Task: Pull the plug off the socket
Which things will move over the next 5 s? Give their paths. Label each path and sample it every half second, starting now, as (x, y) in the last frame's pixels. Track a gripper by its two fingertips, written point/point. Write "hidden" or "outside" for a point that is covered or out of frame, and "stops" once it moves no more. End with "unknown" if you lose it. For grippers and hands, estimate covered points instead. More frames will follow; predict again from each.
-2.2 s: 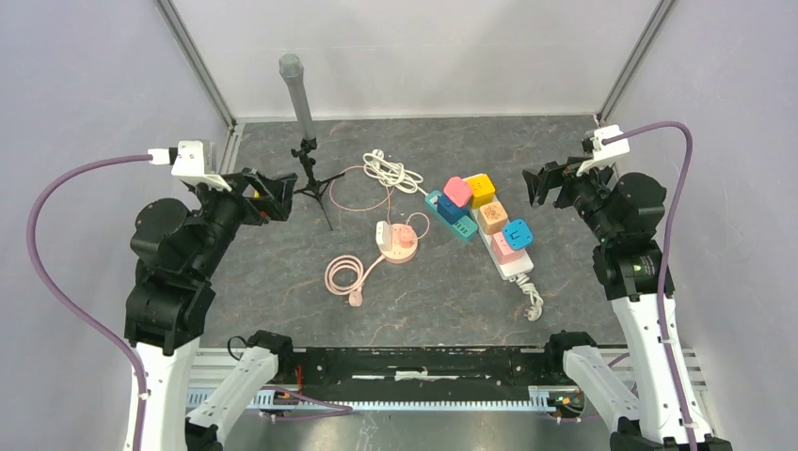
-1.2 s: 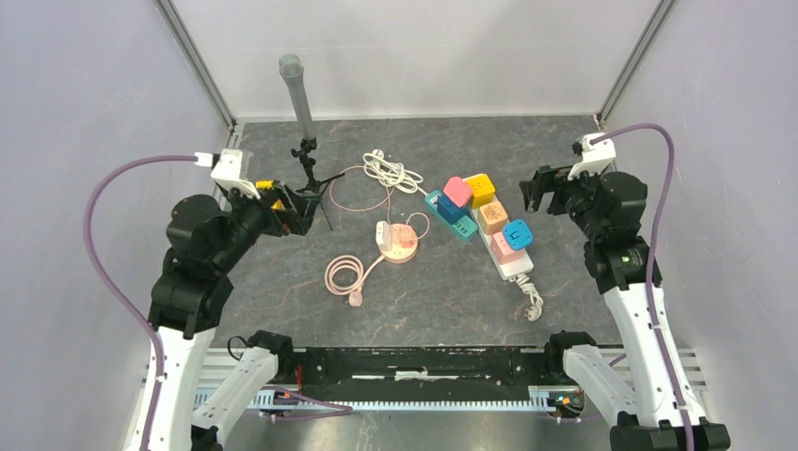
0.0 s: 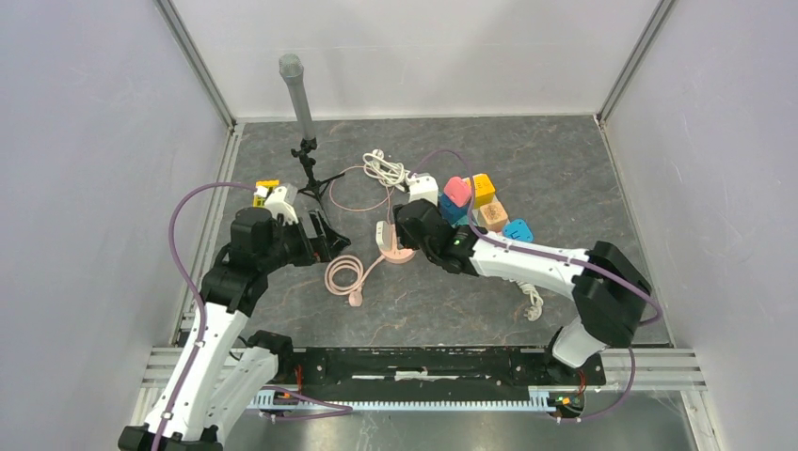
robot's left gripper: (320, 243)/(348, 239) (321, 244)/(349, 238) (336, 253)/(362, 243) (353, 257)/(378, 245) (361, 254)/(383, 244) (369, 254)/(387, 248) (371, 252)/(385, 246) stops
robot's right gripper: (400, 229)/(420, 225) (396, 236)/(413, 230) (400, 233)/(409, 230) (389, 244)/(403, 237) (394, 243)/(403, 238) (393, 242)/(402, 238) (396, 243)/(405, 239) stops

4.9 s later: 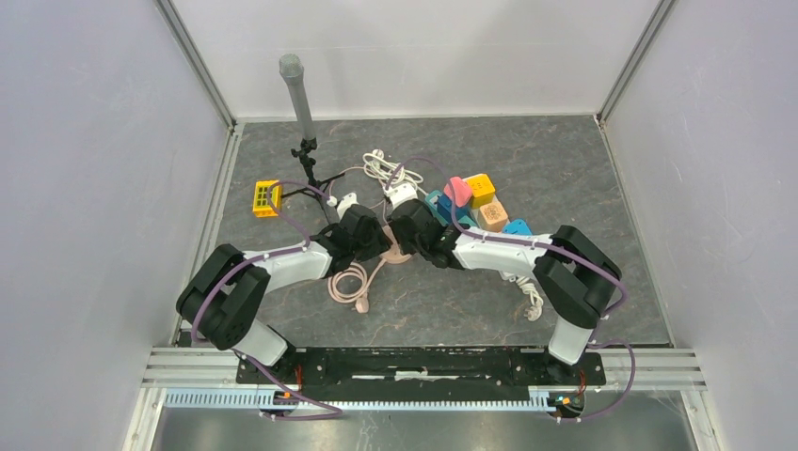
robot's left gripper: (376, 249)/(389, 243) (376, 248)/(389, 243) (377, 248)/(389, 243) (379, 248)/(392, 243) (382, 248)/(394, 243) (382, 248)/(394, 242) (383, 248)/(395, 242) (382, 246)/(394, 240) (383, 244)/(395, 239) (362, 256)/(389, 249) (338, 257)/(370, 248)
robot's right gripper: (399, 238)/(408, 233) (400, 238)/(408, 232) (401, 238)/(409, 232) (403, 239)/(411, 233) (404, 238)/(412, 232) (405, 238)/(414, 233) (406, 237)/(414, 232) (404, 236)/(412, 231) (399, 217)/(408, 212) (388, 204)/(397, 200) (377, 218)/(395, 210)

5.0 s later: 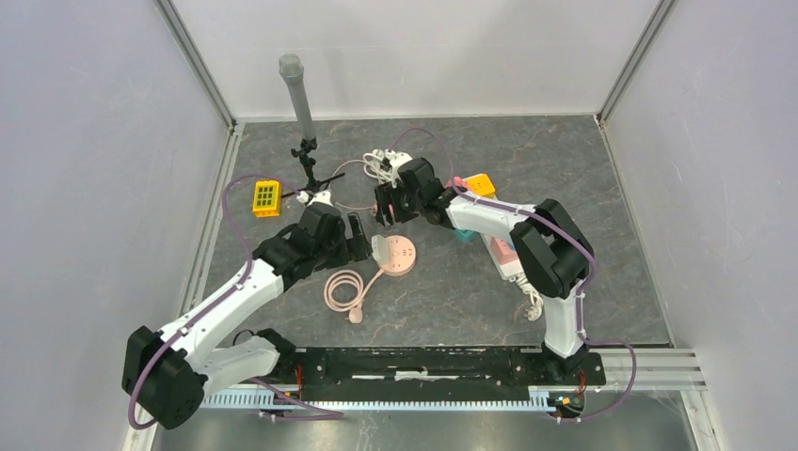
round pink socket: (395, 255) (395, 255) (395, 255) (394, 256) (389, 257) (384, 258) (379, 257) (372, 257) (367, 257) (362, 256) (360, 256)
white plug adapter: (380, 249) (380, 249) (380, 249) (379, 250) (376, 252) (371, 251) (366, 250) (359, 250) (354, 250) (353, 248) (351, 245)
robot's left gripper: (338, 257)/(370, 248) (339, 257)/(371, 250) (357, 254)/(383, 248) (381, 249)/(385, 248) (378, 252)/(383, 251) (374, 252)/(379, 251) (368, 251)/(373, 250) (363, 250)/(368, 250) (356, 251)/(361, 250) (355, 250)/(360, 248) (364, 244)/(369, 242)
robot's right gripper: (377, 218)/(397, 210) (394, 220)/(416, 210) (409, 269)/(428, 265) (406, 256)/(423, 255) (402, 256)/(409, 254) (397, 257)/(404, 255) (394, 256)/(400, 254) (387, 255)/(393, 254) (382, 256)/(387, 255) (382, 256)/(387, 254) (376, 255)/(381, 253)

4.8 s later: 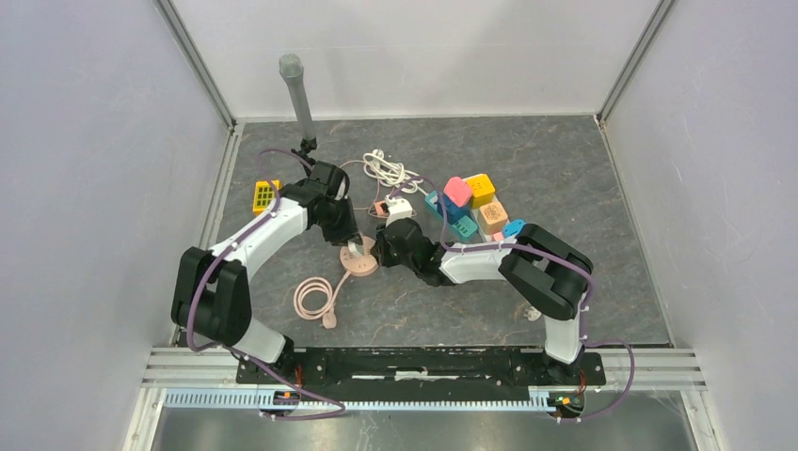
round pink socket: (359, 255) (363, 259) (376, 268) stops
white plug adapter: (353, 245) (346, 242) (345, 233) (362, 228) (358, 238) (358, 238) (358, 238) (358, 238) (358, 238) hidden hidden
teal power strip: (451, 216) (451, 216) (451, 216) (451, 216) (451, 216) (451, 216) (451, 216) (450, 218) (441, 228) (423, 256) (423, 257)
pink square plug adapter: (458, 191) (458, 191) (458, 191) (458, 191) (458, 191) (458, 191) (457, 191) (454, 193) (449, 205) (431, 236) (430, 236)
dark blue cube adapter: (451, 207) (451, 207) (451, 207) (451, 207) (451, 207) (451, 207) (451, 207) (450, 209) (441, 219) (424, 249) (424, 249)
robot's left gripper: (357, 244)/(361, 242) (345, 236)/(350, 235) (347, 223)/(351, 221) (362, 226)/(367, 222) (336, 244)/(359, 226) (333, 236)/(360, 220) (352, 246)/(377, 234) (351, 247)/(376, 236) (356, 246)/(380, 236) (390, 255)/(409, 247) (404, 255)/(419, 247)
robot's right gripper: (376, 255)/(381, 253) (376, 256)/(386, 253) (397, 269)/(417, 260) (429, 249)/(452, 242) (460, 233)/(489, 227) (487, 216)/(523, 211) (453, 193)/(483, 184) (452, 196)/(461, 192) (448, 208)/(452, 207) (428, 241)/(432, 240) (428, 245)/(439, 242)

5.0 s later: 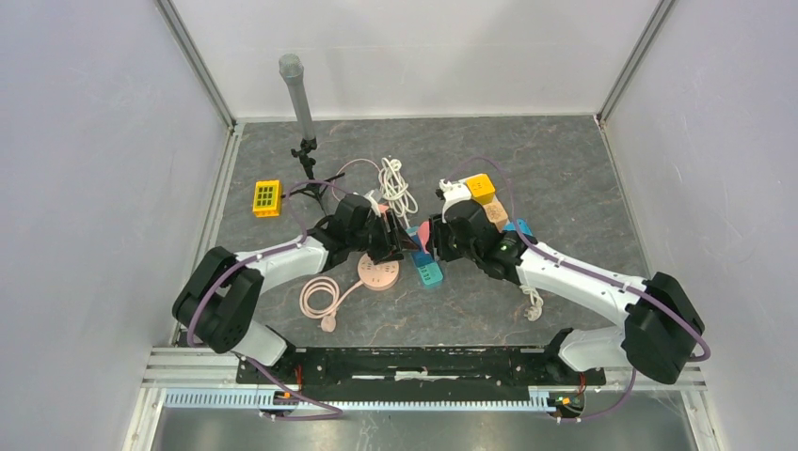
pink square plug adapter: (430, 235) (428, 234) (429, 234) (429, 230) (423, 219) (437, 197) (436, 199) (434, 207) (436, 211) hidden hidden
robot's left gripper: (404, 255)/(419, 247) (410, 252)/(418, 248) (411, 252)/(419, 249) (412, 253)/(419, 250) (412, 253)/(419, 250) (410, 251)/(420, 248) (392, 240)/(416, 231) (383, 244)/(410, 237) (380, 242)/(405, 237) (372, 247)/(397, 238) (378, 249)/(401, 240)
robot's right gripper: (428, 245)/(439, 242) (430, 237)/(431, 237) (427, 238)/(429, 237) (428, 237)/(431, 236) (424, 223)/(427, 222) (439, 201)/(442, 200) (435, 203)/(438, 203) (435, 208)/(440, 208) (431, 205)/(456, 200) (408, 239)/(437, 222) (414, 252)/(437, 238)

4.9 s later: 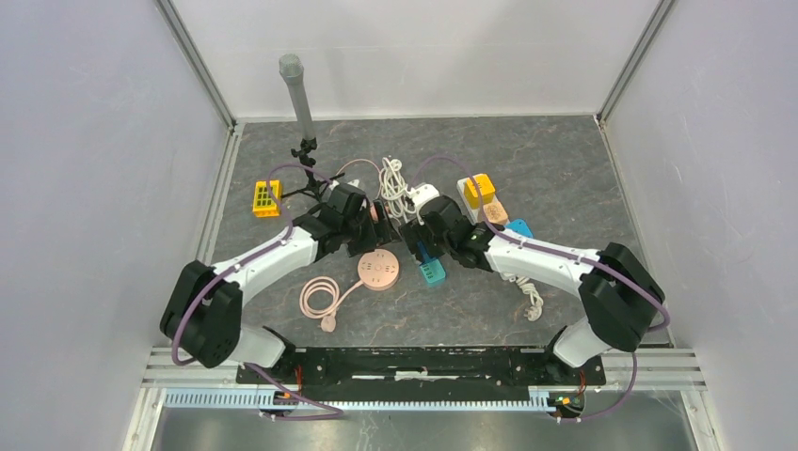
dark blue cube adapter: (425, 245) (425, 247) (424, 249) (424, 249) (426, 248) (424, 249) (424, 249) (435, 228) hidden hidden (455, 229)
robot's left gripper: (375, 247)/(399, 238) (387, 246)/(407, 238) (401, 241)/(411, 236) (404, 241)/(410, 238) (405, 241)/(410, 239) (405, 241)/(410, 239) (405, 242)/(410, 239) (405, 241)/(411, 239) (396, 254)/(417, 244) (391, 250)/(414, 240) (385, 247)/(410, 239)
robot's right gripper: (413, 249)/(440, 232) (415, 254)/(435, 242) (413, 256)/(433, 245) (412, 256)/(432, 245) (413, 255)/(433, 244) (411, 257)/(431, 244) (412, 256)/(433, 244) (433, 232)/(455, 224) (442, 265)/(462, 255) (442, 263)/(469, 251) (474, 222)/(510, 214)

